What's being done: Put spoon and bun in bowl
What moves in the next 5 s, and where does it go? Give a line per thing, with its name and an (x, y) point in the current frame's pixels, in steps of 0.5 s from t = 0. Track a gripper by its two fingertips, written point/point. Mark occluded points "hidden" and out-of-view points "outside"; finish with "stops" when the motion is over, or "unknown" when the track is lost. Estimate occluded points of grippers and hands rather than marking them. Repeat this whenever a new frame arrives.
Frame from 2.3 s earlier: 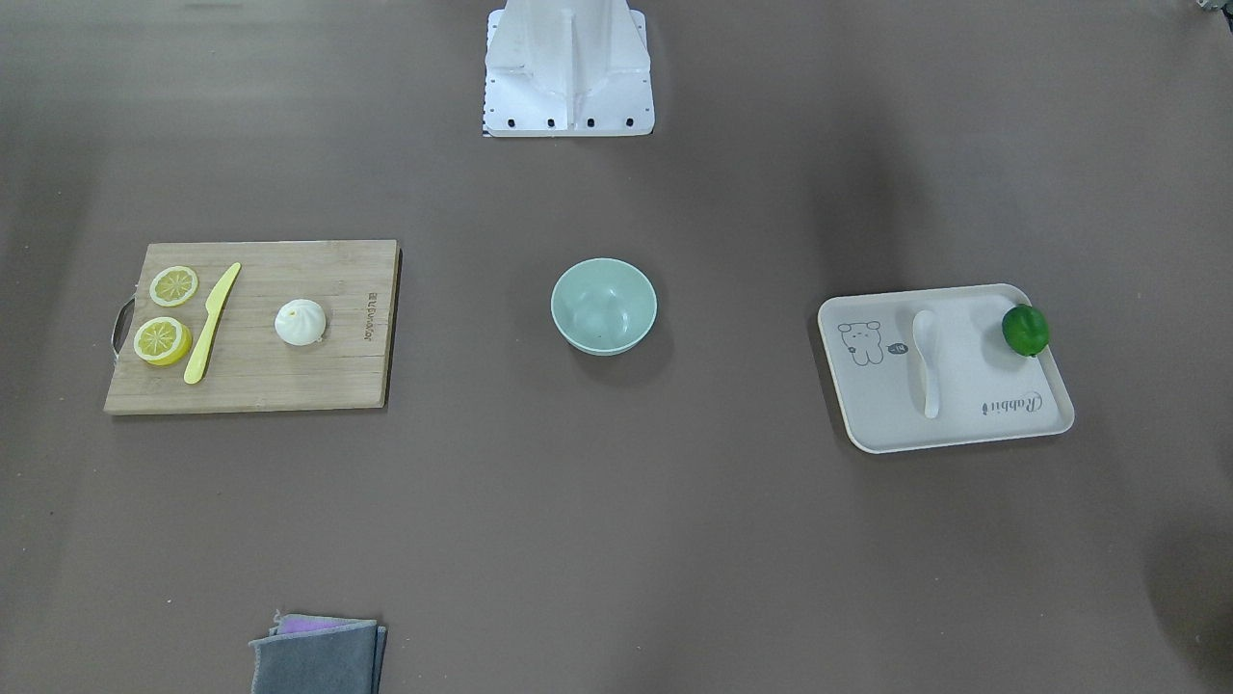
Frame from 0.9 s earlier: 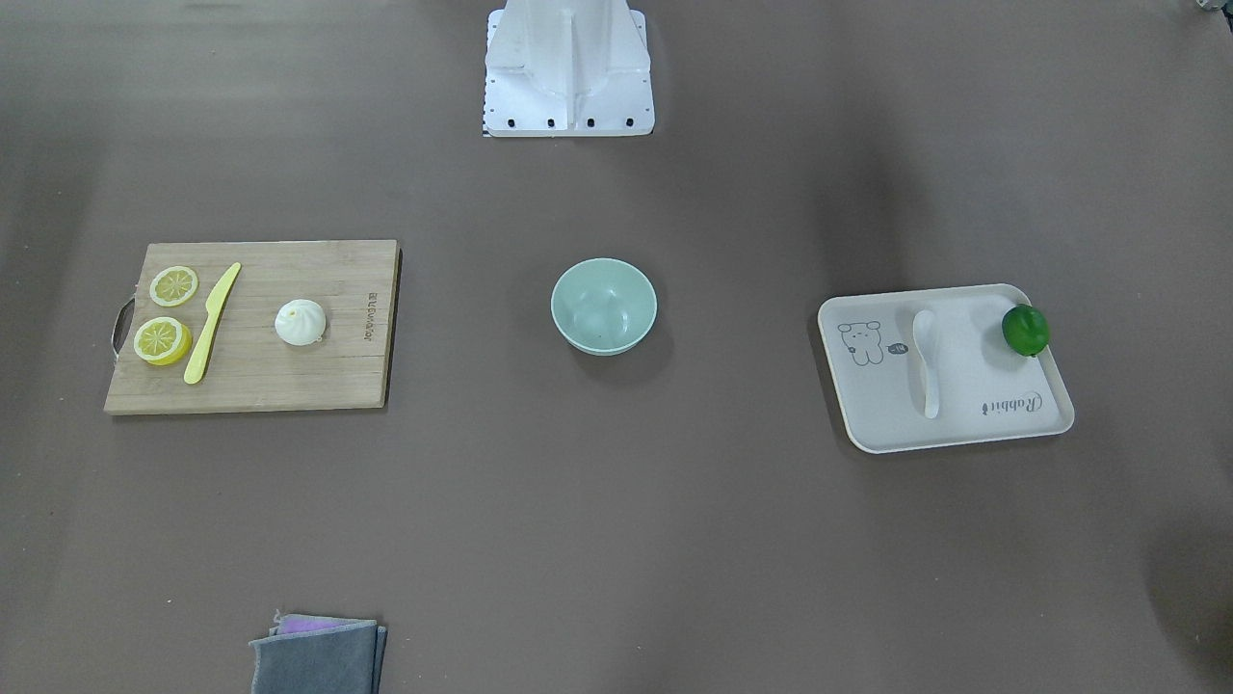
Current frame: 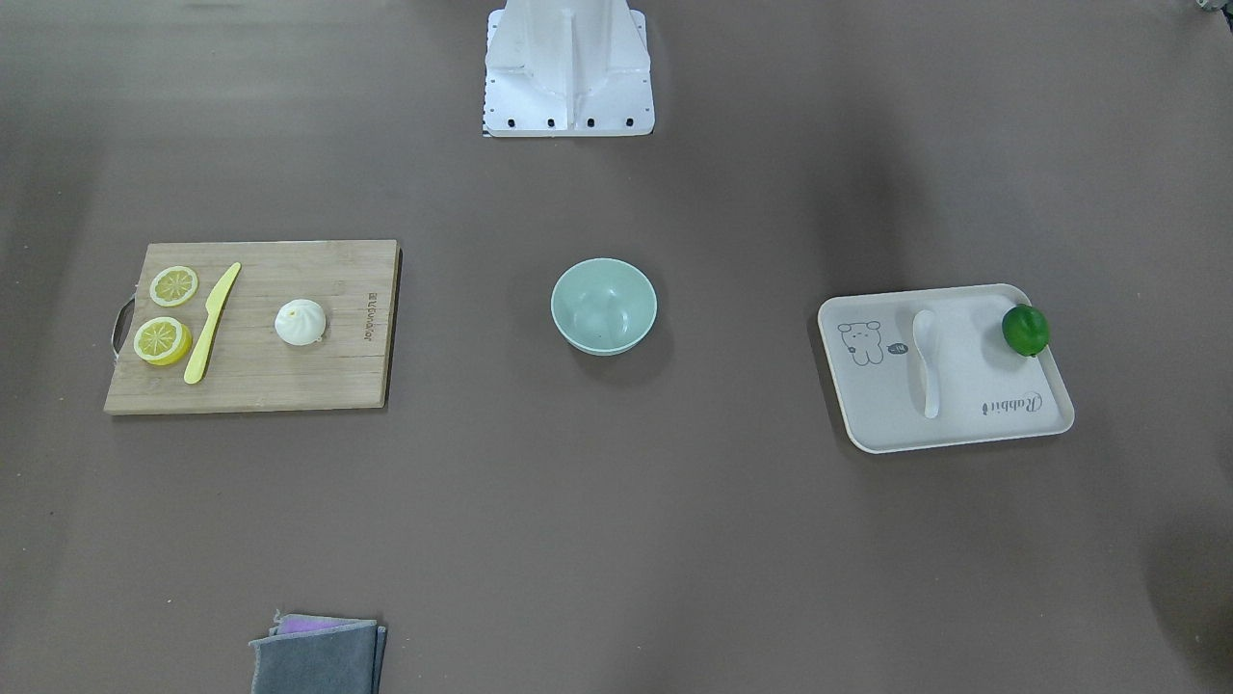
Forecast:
robot's left gripper: outside outside outside outside/(1216, 268) (1168, 325)/(1093, 306) (1063, 361)/(990, 346) (986, 377)/(918, 369) (964, 394)/(901, 386) (956, 394)/(907, 387) (959, 383)/(918, 378) (950, 380)/(914, 375)
robot's right gripper: outside outside outside outside outside outside outside outside outside stops

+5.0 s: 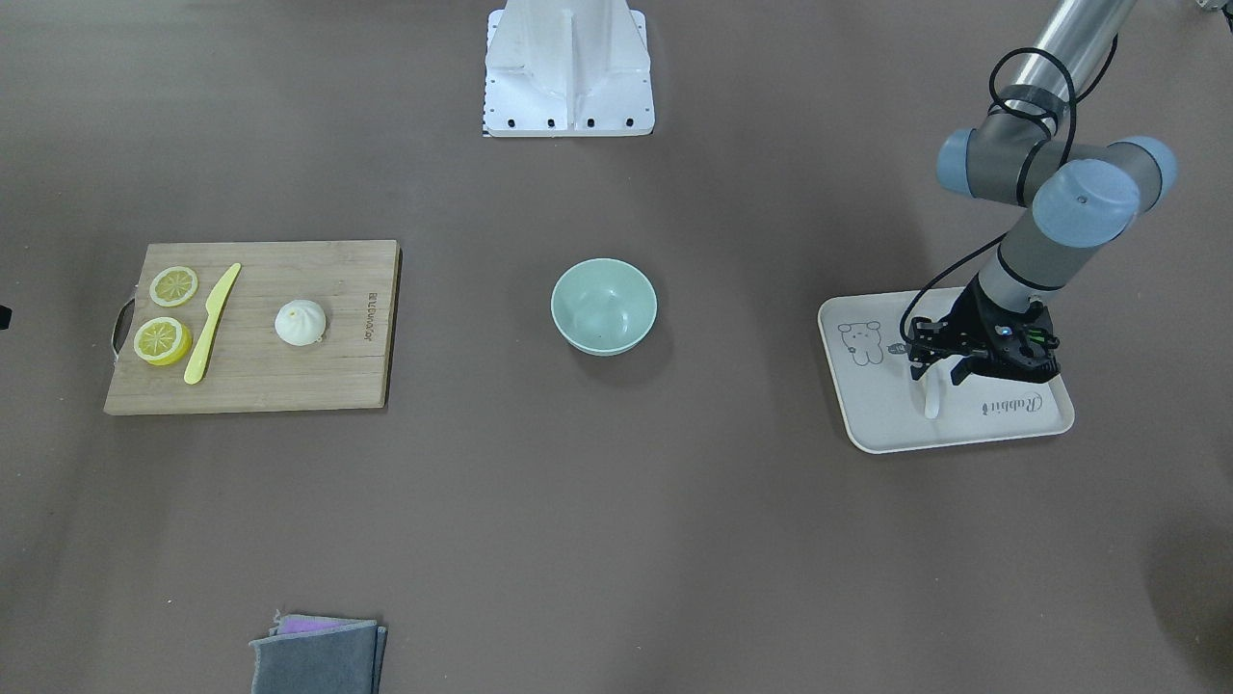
white spoon: (927, 359) (908, 353) (889, 347) (834, 344) (774, 340) (734, 334) (694, 328) (660, 326) (631, 327) (605, 328) (605, 328)
white steamed bun: (300, 322) (300, 322) (300, 322) (300, 322) (299, 322) (297, 322) (305, 322) (325, 322) (353, 323) (390, 323) (486, 317)
robot's left gripper: (951, 380)/(914, 375) (933, 379)/(918, 377) (913, 365)/(901, 363) (836, 367)/(823, 367) (771, 364)/(759, 363) (732, 356)/(720, 355) (713, 352)/(701, 352) (648, 344)/(636, 344) (622, 339)/(611, 339) (634, 332)/(595, 331) (777, 336)/(702, 325)
robot's right gripper: (8, 319)/outside (8, 320)/outside (48, 329)/outside (187, 344)/(109, 351) (323, 327)/(254, 331) (330, 319)/(264, 322) (321, 320)/(292, 321) (342, 317)/(322, 319) (372, 317)/(361, 318) (393, 315)/(382, 316) (488, 303)/(476, 305)

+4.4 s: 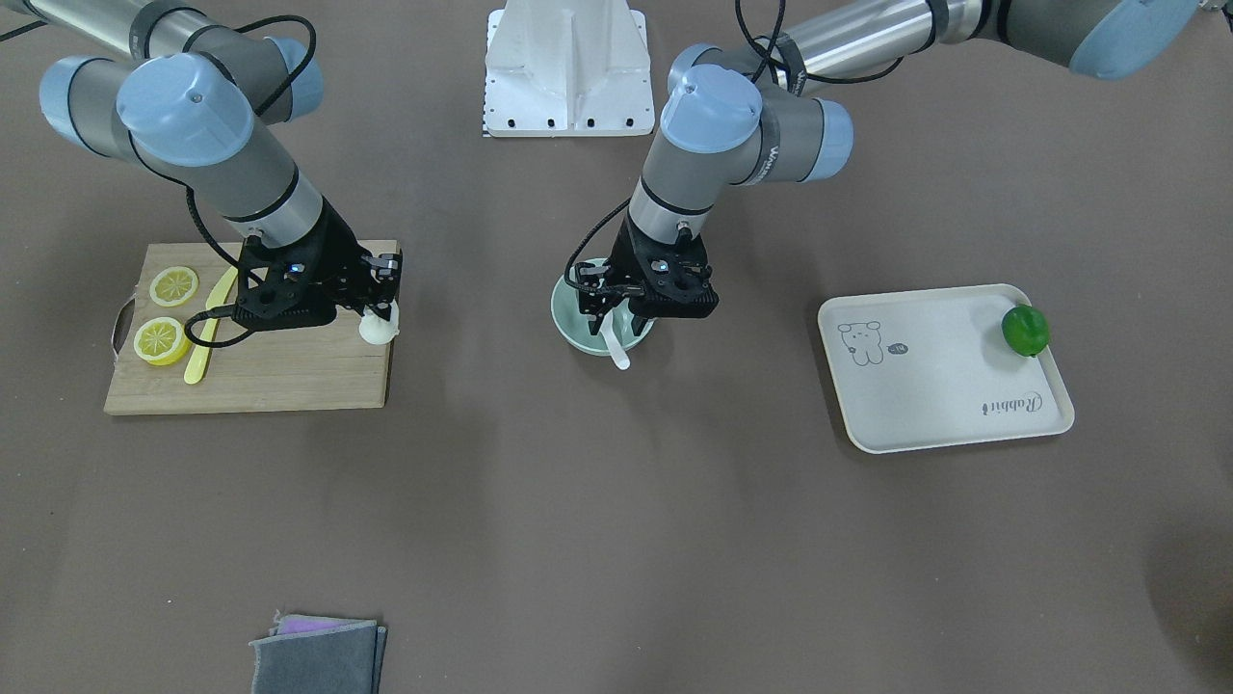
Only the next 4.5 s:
white steamed bun: (378, 324) (473, 318) (537, 306) (583, 291) (600, 289) (608, 292) (617, 294) stops
robot's left gripper: (629, 333)/(597, 332) (751, 333)/(678, 323) (916, 361)/(833, 354) (947, 374)/(863, 369) (949, 377)/(866, 373) (948, 374)/(865, 369) (1027, 361)/(944, 364) outside/(1168, 309) outside outside
robot's right gripper: (388, 316)/(377, 317) (473, 303)/(461, 304) (568, 300)/(557, 302) (599, 278)/(584, 281) (641, 263)/(582, 273) (620, 277)/(548, 288) (384, 329)/(305, 346) (94, 361)/outside outside outside

